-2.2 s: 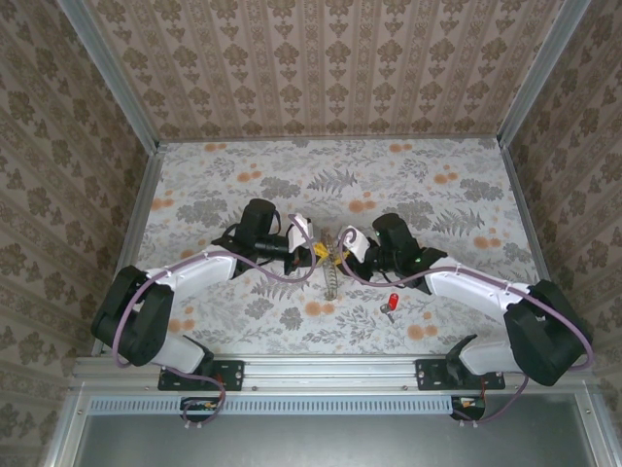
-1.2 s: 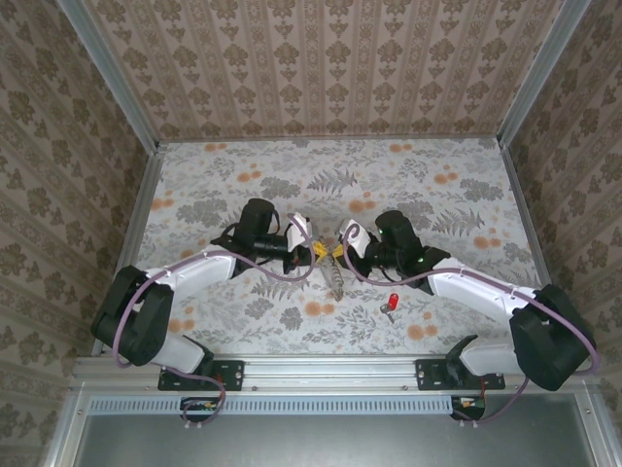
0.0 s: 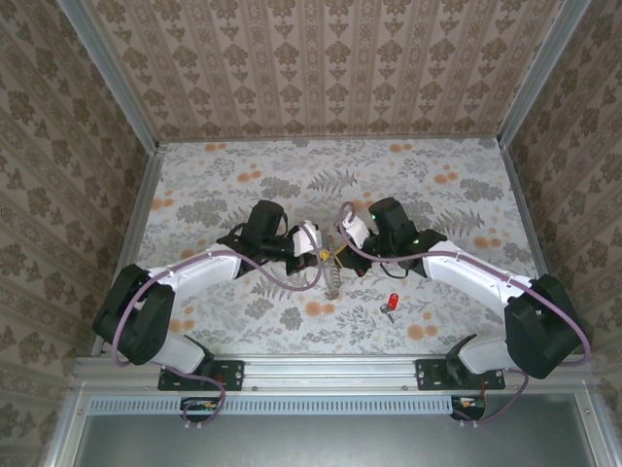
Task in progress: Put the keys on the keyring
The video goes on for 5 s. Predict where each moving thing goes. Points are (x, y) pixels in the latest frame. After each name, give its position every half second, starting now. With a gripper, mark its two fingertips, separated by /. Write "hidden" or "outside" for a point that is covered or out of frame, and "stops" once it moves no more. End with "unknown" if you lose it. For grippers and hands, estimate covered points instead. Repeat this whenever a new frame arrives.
metal keyring plate with small rings: (330, 267) (336, 267) (342, 267) (346, 273) (347, 283) (347, 286) (347, 286) (347, 286) (347, 286) (341, 283) (336, 274)
key with black tag: (338, 259) (346, 262) (354, 265) (359, 267) hidden (377, 285) (377, 285) (377, 285) (377, 285) (373, 284) (364, 283)
robot's left gripper: (327, 256)/(327, 256) (328, 257)/(328, 257) (339, 258)/(339, 258) (359, 267)/(359, 267) (366, 278)/(365, 283) (339, 260)/(340, 266) (336, 267)/(338, 271) (335, 274)/(337, 276) (336, 276)/(337, 277) (329, 263)/(332, 268) (308, 238)/(315, 243)
robot's right gripper: (336, 256)/(336, 255) (336, 250)/(337, 250) (355, 241)/(365, 236) (376, 241)/(388, 241) (377, 255)/(389, 257) (370, 266)/(381, 269) (368, 268)/(377, 270) (367, 269)/(375, 271) (365, 270)/(371, 272) (364, 264)/(365, 264) (358, 253)/(359, 253)

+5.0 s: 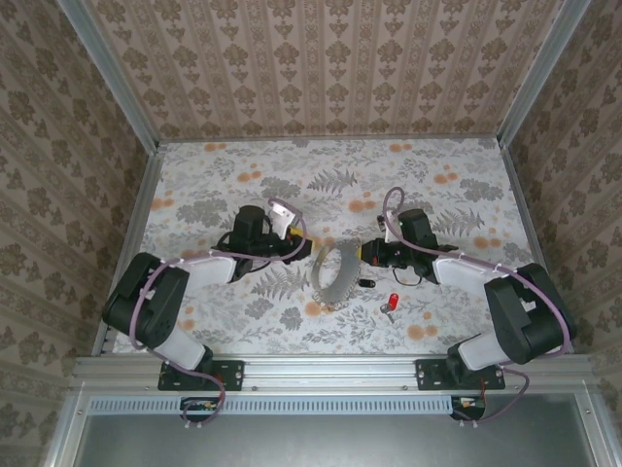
metal keyring plate with small rings: (336, 274) (333, 270) (332, 269) (330, 262) (313, 245) (293, 242) (284, 243) (290, 238) (295, 234) stops
key with black tag: (364, 283) (360, 281) (360, 279) (357, 272) (333, 259) (307, 261) (296, 264) (303, 258) (309, 253) stops
robot's left gripper: (308, 237)/(315, 243) (317, 249)/(321, 251) (321, 248)/(324, 249) (321, 245)/(321, 245) (307, 220)/(307, 220) (289, 233)/(289, 233) (296, 228)/(296, 228) (302, 221)/(302, 221) stops
robot's right gripper: (358, 253)/(359, 253) (355, 250)/(356, 250) (355, 247)/(355, 247) (354, 245)/(357, 245) (373, 220)/(388, 215) (352, 258)/(358, 247) (319, 273)/(323, 263) (313, 264)/(317, 256) (307, 263)/(310, 258) (306, 256)/(310, 251) (307, 253)/(311, 247)

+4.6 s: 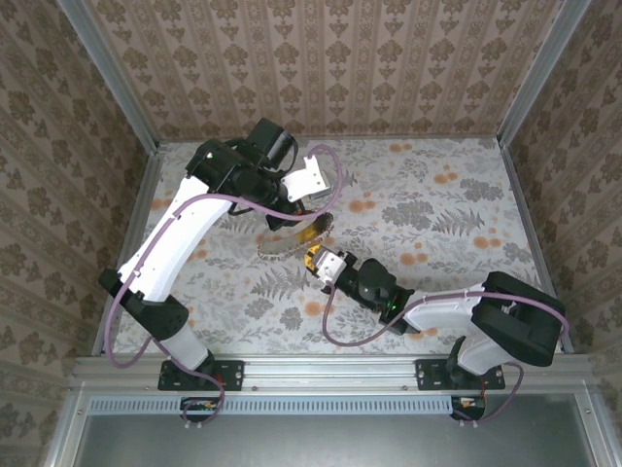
metal keyring plate with small rings: (295, 234) (296, 234) (296, 234) (296, 233) (296, 233) (296, 232) (295, 232) (293, 231) (291, 229) (297, 231) (304, 247)
key with black tag: (311, 252) (311, 251) (312, 249) (312, 248) (311, 247) (310, 246) (310, 245) (311, 244) (314, 242) (324, 241) (332, 252)
robot's left gripper: (304, 217)/(304, 217) (303, 217)/(303, 217) (304, 217)/(304, 217) (304, 217)/(304, 217) (304, 215)/(304, 215) (304, 215)/(304, 215) (304, 215)/(304, 215) (300, 211)/(300, 211) (286, 206)/(286, 206) (285, 208)/(285, 208) (296, 224)/(298, 223)
robot's right gripper: (306, 255)/(310, 250) (307, 253)/(311, 248) (306, 251)/(310, 246) (307, 247)/(309, 244) (305, 245)/(308, 242) (304, 244)/(307, 240) (304, 243)/(307, 240) (306, 240)/(307, 239) (310, 240)/(311, 239) (322, 237)/(323, 237) (328, 253)/(328, 253)

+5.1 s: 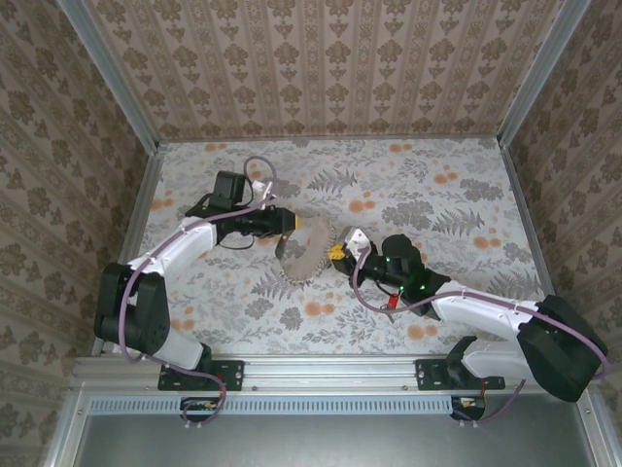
metal keyring plate with small rings: (305, 250) (332, 271) (332, 275) (328, 279) stops
key with black tag: (333, 254) (341, 257) (337, 262) (333, 268) stops
robot's left gripper: (295, 227)/(300, 225) (279, 230)/(298, 225) (252, 215)/(280, 215) (222, 217)/(254, 219) (289, 244)/(299, 261) (310, 260)/(313, 276) (316, 269)/(318, 280) (317, 267)/(319, 277) (318, 269)/(319, 277) (320, 265)/(322, 274) (321, 266)/(323, 273)
robot's right gripper: (329, 253)/(329, 253) (338, 255)/(338, 254) (336, 261)/(336, 261) (330, 269)/(330, 269) stops

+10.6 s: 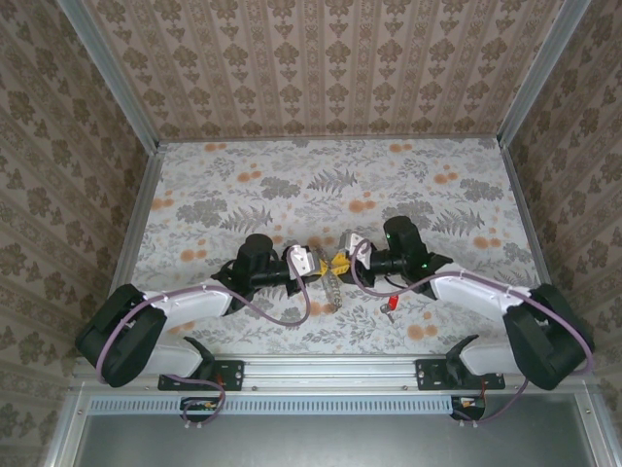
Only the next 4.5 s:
key with red tag: (391, 306) (391, 306) (391, 306) (391, 306) (390, 306) (389, 306) (385, 305) (381, 304) stops
robot's right gripper: (332, 271)/(333, 263) (377, 255)/(387, 252) (393, 297)/(404, 298) (387, 304)/(396, 305) (386, 305)/(395, 306) (387, 305)/(393, 305) (386, 304)/(389, 304) (381, 301)/(386, 301) (379, 302)/(383, 302) (380, 300)/(380, 300)

